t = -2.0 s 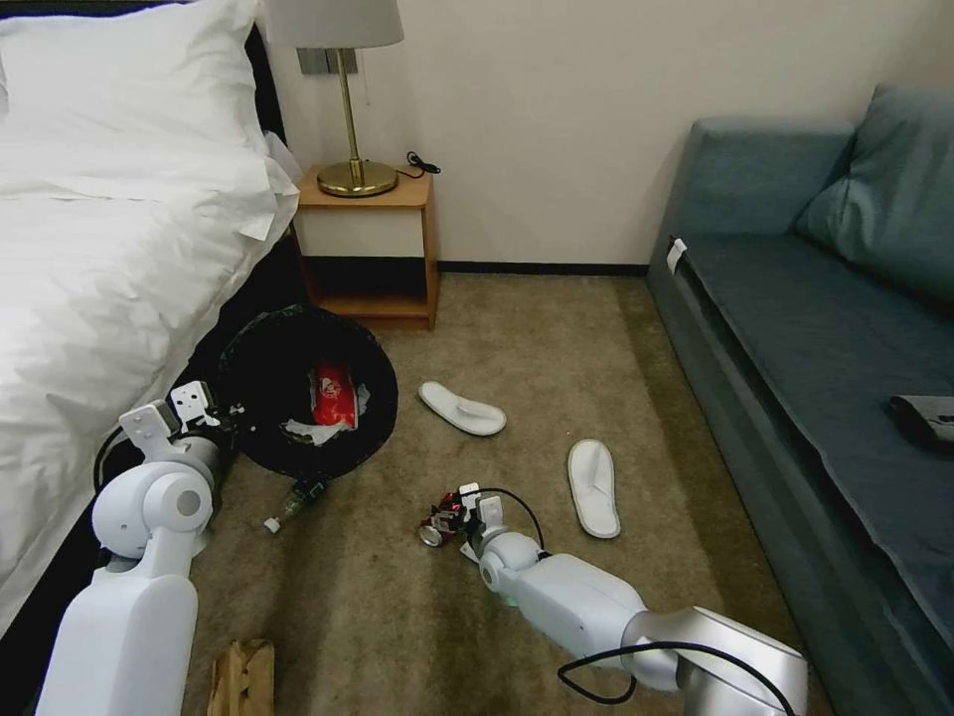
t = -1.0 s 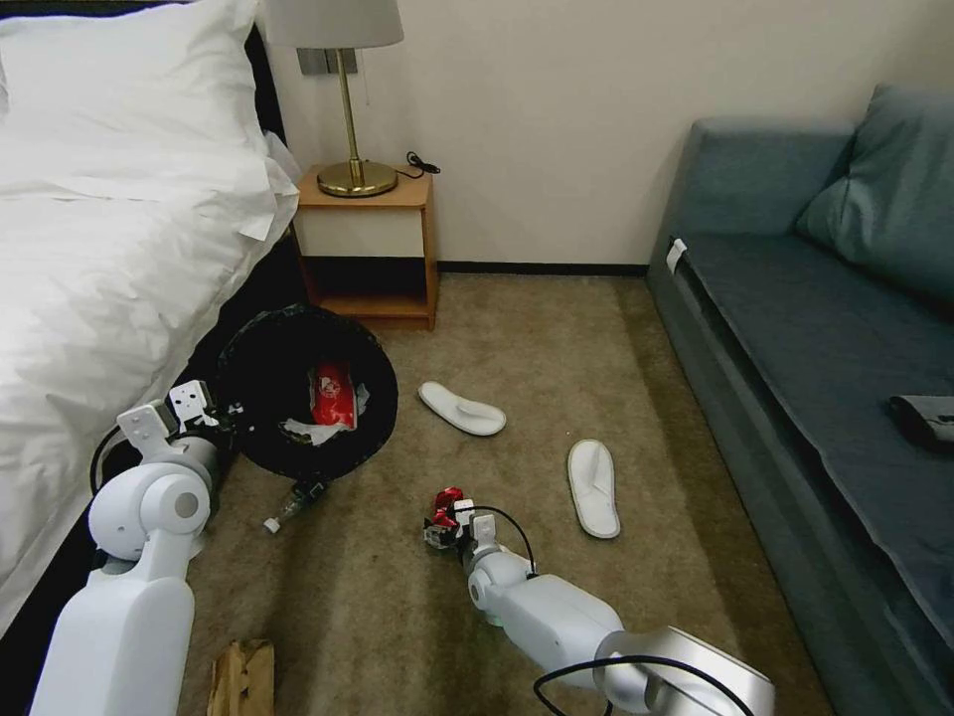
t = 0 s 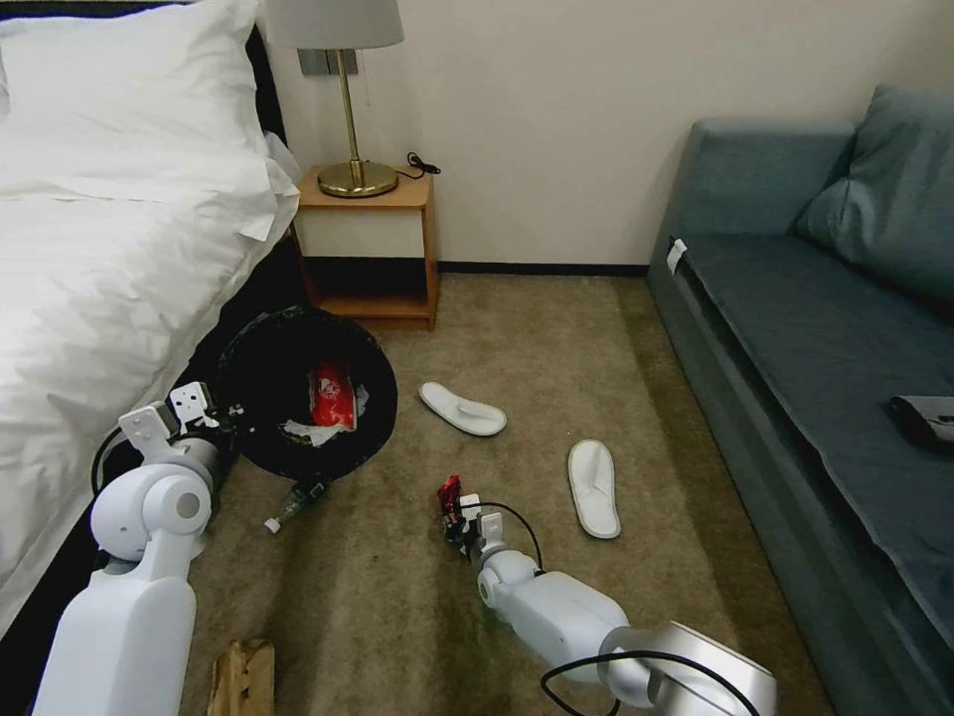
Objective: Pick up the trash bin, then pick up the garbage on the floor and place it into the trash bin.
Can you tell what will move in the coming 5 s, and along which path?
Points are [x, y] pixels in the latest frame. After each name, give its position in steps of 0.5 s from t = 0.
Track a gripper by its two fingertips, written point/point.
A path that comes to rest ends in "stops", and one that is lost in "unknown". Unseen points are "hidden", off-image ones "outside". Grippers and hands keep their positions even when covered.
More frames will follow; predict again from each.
black trash bin: [309, 394] [304, 396] [317, 416] [334, 443] [346, 451] [348, 445] [342, 436] [338, 436] [337, 434] [335, 437] [334, 446]
crushed red can: [450, 503] [480, 475] [482, 429] [436, 379] [337, 347] [281, 362] [312, 381] [320, 386] [340, 458] [346, 464] [343, 471]
robot's left gripper: [244, 403]/[245, 403] [238, 404]/[239, 404] [251, 422]/[252, 422] [273, 451]/[274, 451] [289, 455]/[290, 455] [292, 447]/[292, 447] [284, 440]/[285, 440] [280, 440]/[280, 440] [276, 437]/[277, 437] [274, 440]/[274, 440] [272, 449]/[272, 449]
robot's right gripper: [458, 506]/[445, 509] [486, 482]/[473, 485] [489, 431]/[475, 434] [441, 376]/[426, 380] [335, 340]/[316, 347] [282, 363]/[260, 372] [316, 380]/[297, 388] [325, 386]/[307, 393] [347, 387]/[300, 405] [352, 369]/[287, 394] [366, 267]/[294, 289]

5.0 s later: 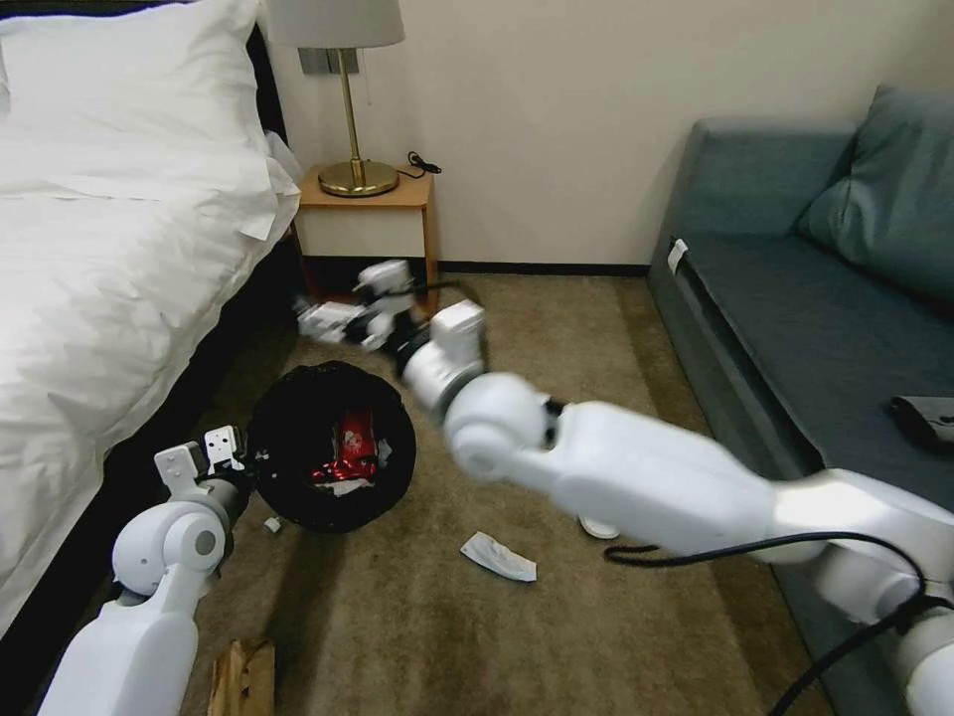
black trash bin: [334, 446] [333, 439] [334, 436] [340, 439] [345, 439] [346, 441] [346, 438] [344, 434] [344, 430] [347, 429] [350, 424]
crushed red can: [343, 471] [343, 463] [345, 457] [351, 459] [355, 458] [358, 459] [358, 454] [357, 449] [356, 446] stops
brown paper bag: [241, 691] [241, 691] [241, 691] [248, 687] [272, 670] [285, 662] [300, 653] [304, 649] [320, 638] [335, 629] [335, 628]
white tissue: [498, 558] [498, 558] [498, 558] [505, 559] [528, 563] [540, 566] [555, 569] [560, 570] [576, 576] hidden hidden
robot's left gripper: [272, 449]/[272, 449] [269, 449]/[270, 449] [270, 435]/[270, 435] [279, 438]/[280, 437] [284, 432]/[285, 432] [284, 438]/[284, 438] [284, 434]/[284, 434] [278, 426]/[278, 426] [284, 429]/[284, 429] [285, 429]/[285, 429] [288, 419]/[289, 419]
robot's right gripper: [366, 267]/[294, 289] [606, 317]/[548, 319] [623, 382]/[568, 379] [606, 387]/[552, 385] [612, 385]/[556, 386] [608, 384]/[553, 386] [604, 387]/[548, 390] [578, 422]/[524, 428] [579, 419]/[525, 425] [570, 424]/[517, 432] [472, 505]/[421, 519]

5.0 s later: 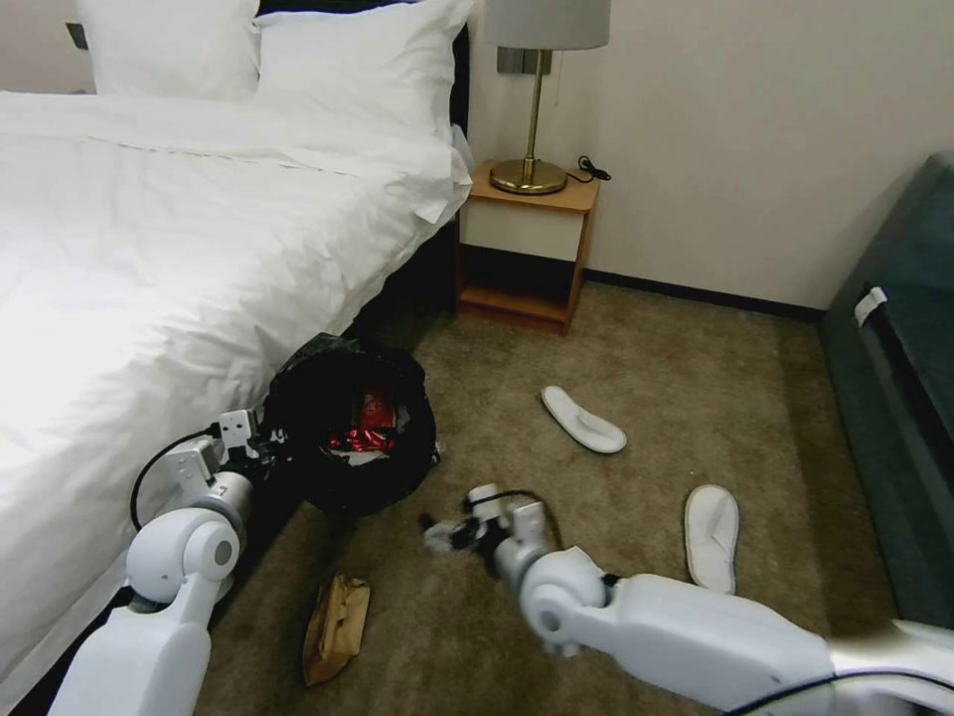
black trash bin: [350, 424] [353, 409] [352, 409] [353, 407] [356, 408] [359, 409] [356, 410] [354, 408] [352, 406] [350, 405] [337, 395]
crushed red can: [361, 442] [365, 425] [365, 425] [367, 424] [369, 424] [371, 424] [367, 425] [366, 422] [364, 420] [362, 419] [350, 410]
brown paper bag: [335, 628] [335, 628] [335, 628] [335, 628] [335, 628] [335, 628] [334, 628] [338, 624] [343, 619] [348, 614] [380, 589]
robot's left gripper: [288, 419]/[289, 419] [293, 404]/[293, 404] [291, 403]/[291, 403] [292, 401]/[292, 401] [294, 403]/[294, 403] [298, 402]/[298, 402] [292, 402]/[292, 402] [293, 401]/[294, 401] [291, 398]/[292, 398] [289, 399]/[289, 399] [276, 393]/[276, 393]
robot's right gripper: [472, 505]/[421, 519] [395, 546]/[342, 571] [387, 582]/[334, 608] [396, 591]/[345, 615] [385, 581]/[335, 604] [365, 586]/[313, 610] [371, 598]/[320, 623] [368, 588]/[333, 605] [358, 583]/[351, 587] [359, 579]/[359, 580] [377, 555]/[377, 556]

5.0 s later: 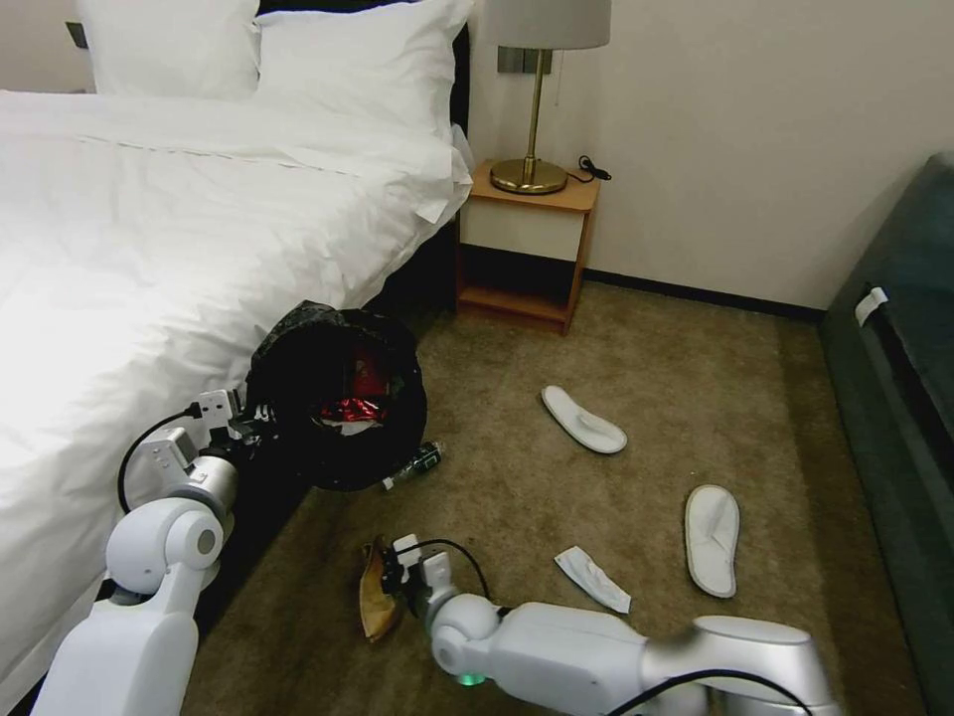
black trash bin: [337, 395] [335, 402] [353, 416] [384, 437] [415, 457] [439, 474] [445, 479] stops
crushed red can: [350, 410] [347, 418] [364, 433] [394, 455] [425, 476] [447, 500] [451, 508] stops
brown paper bag: [380, 589] [497, 555] [538, 514] [528, 467] [518, 421] [501, 411] [489, 430] [480, 448] [475, 450] [471, 447] [473, 439]
robot's left gripper: [276, 393]/[276, 393] [265, 398]/[266, 397] [294, 418]/[294, 418] [334, 440]/[334, 440] [368, 447]/[368, 447] [385, 463]/[386, 463] [389, 468]/[390, 468] [394, 461]/[394, 461] [399, 457]/[400, 457] [399, 459]/[399, 459] [394, 464]/[394, 464]
robot's right gripper: [377, 555]/[377, 556] [501, 534]/[501, 534] [605, 455]/[605, 455] [605, 389]/[605, 389] [539, 372]/[538, 372] [506, 378]/[505, 378] [500, 394]/[500, 395] [485, 416]/[485, 416] [477, 422]/[474, 423] [479, 412]/[442, 428] [493, 396]/[434, 420]

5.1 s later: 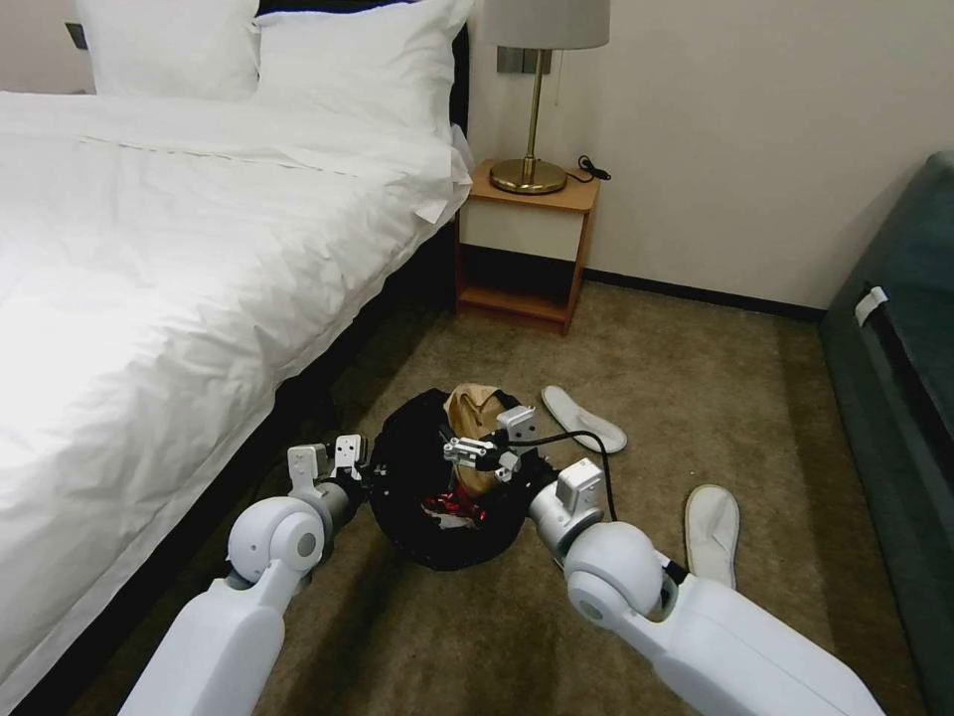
black trash bin: [450, 477] [453, 479] [447, 471] [441, 464] [437, 457] [437, 456] [432, 456] [423, 453] [417, 440] stops
crushed red can: [455, 507] [456, 507] [451, 498] [445, 490] [441, 481] [440, 478] [437, 479] [431, 477] [426, 460] stops
brown paper bag: [474, 437] [504, 416] [473, 430] [442, 444] [444, 458] [440, 469] [435, 473] [428, 468] [423, 451] stops
robot's left gripper: [393, 465]/[394, 465] [396, 466]/[396, 466] [393, 461]/[394, 461] [383, 451]/[383, 451] [379, 444]/[379, 444] [379, 442]/[379, 442] [379, 447]/[379, 447] [360, 441]/[361, 441] [355, 423]/[355, 423] [363, 427]/[363, 427] [362, 427]/[362, 427]
robot's right gripper: [495, 392]/[436, 416] [520, 380]/[458, 405] [473, 395]/[411, 424] [422, 404]/[359, 436] [461, 436]/[402, 466] [464, 427]/[404, 456] [447, 363]/[384, 393] [549, 274]/[477, 295] [724, 350]/[649, 352] [688, 431]/[626, 418] [638, 488]/[581, 486]

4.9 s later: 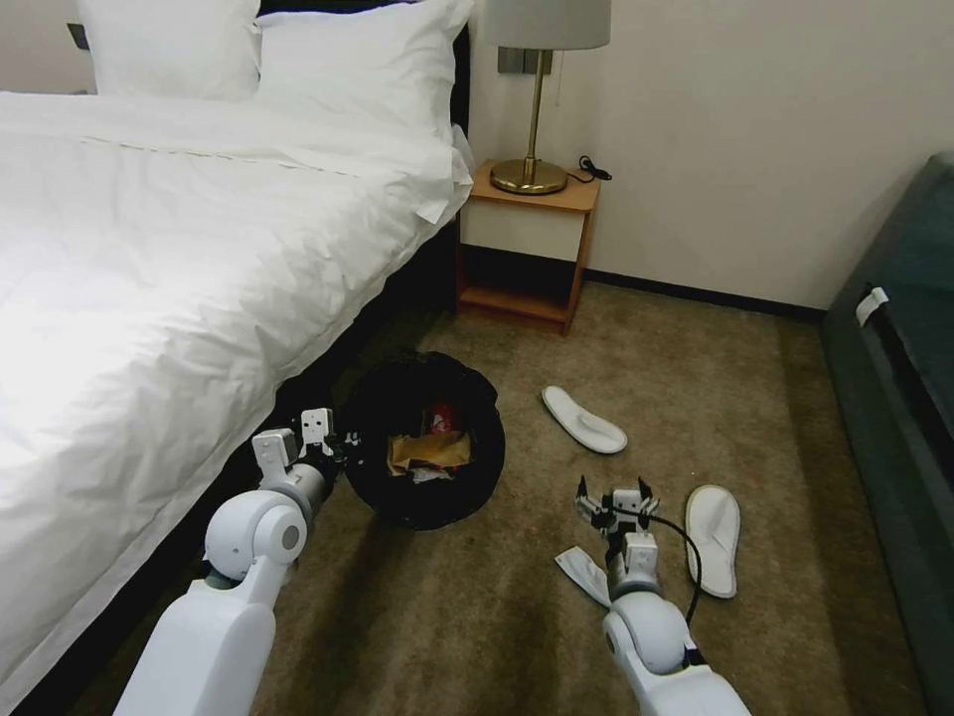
robot's right gripper: [642, 477]/[585, 474] [660, 523]/[602, 527] [666, 527]/[612, 550] [641, 532]/[592, 563] [635, 553]/[591, 585] [630, 550]/[587, 575] [613, 551]/[570, 575] [604, 566]/[562, 589] [610, 565]/[574, 583] [597, 570]/[584, 576] [595, 572]/[595, 572]

